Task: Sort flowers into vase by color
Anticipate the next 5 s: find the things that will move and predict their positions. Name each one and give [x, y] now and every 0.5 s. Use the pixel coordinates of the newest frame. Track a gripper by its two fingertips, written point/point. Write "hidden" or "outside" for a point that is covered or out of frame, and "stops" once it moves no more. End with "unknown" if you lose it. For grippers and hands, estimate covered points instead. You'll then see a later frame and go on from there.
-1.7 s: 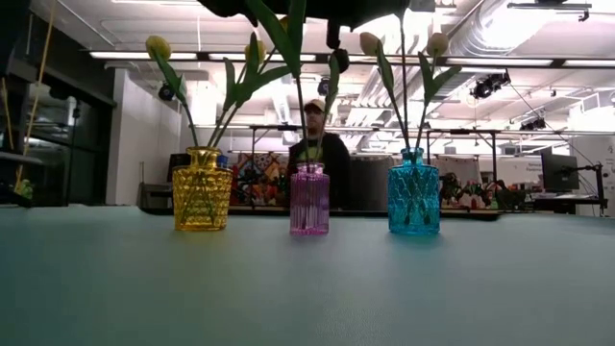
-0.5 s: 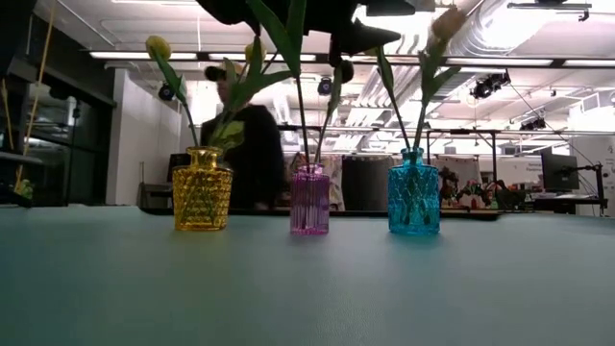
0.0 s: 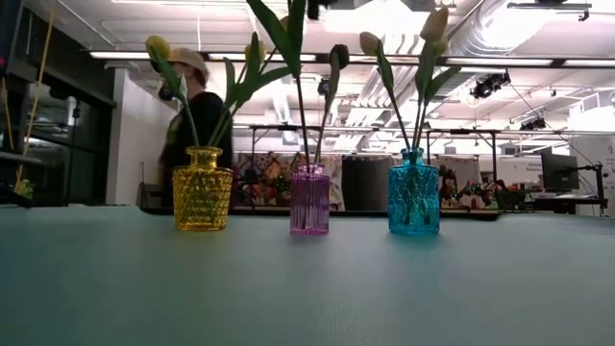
robot's left gripper: outside outside outside outside outside outside outside outside [30, 157]/[30, 156] outside outside

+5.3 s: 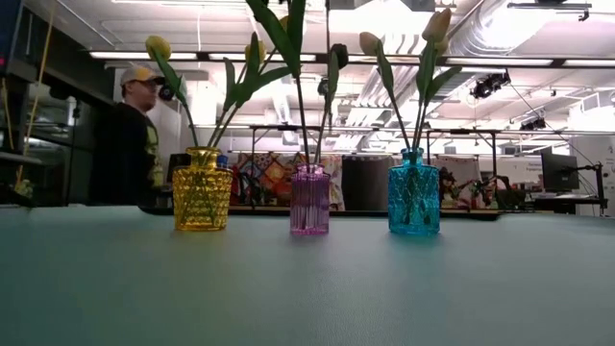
dark purple tulip: [328, 27] [329, 35] [319, 56] [317, 69] [319, 85] [324, 102] stops
robot's left gripper: outside outside [329, 4]/[329, 4] [327, 15]/[327, 15] [323, 20]/[329, 12] [317, 8]/outside outside outside outside [162, 46]/[162, 46] [160, 61]/[160, 61]
robot's right gripper: outside outside outside outside outside outside outside outside outside outside [495, 14]/[495, 14]

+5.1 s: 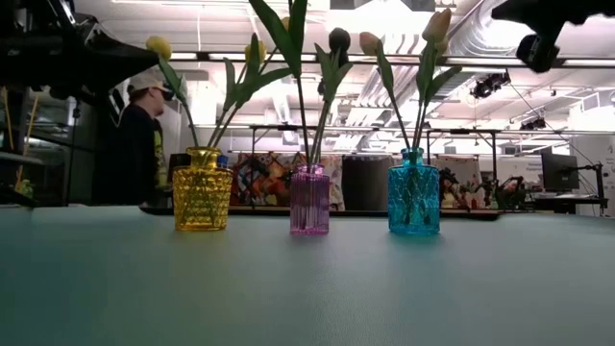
robot's left gripper: [160, 61]/[160, 61] [160, 61]/[160, 61] [160, 61]/[160, 61] [160, 61]/[160, 61] [154, 75]/[154, 75] stops
robot's right gripper: [492, 17]/[492, 17] [479, 8]/[479, 8] [488, 38]/[488, 38] [505, 132]/[505, 132] [509, 99]/[509, 99] [506, 61]/[506, 61] [506, 73]/[506, 73] stops

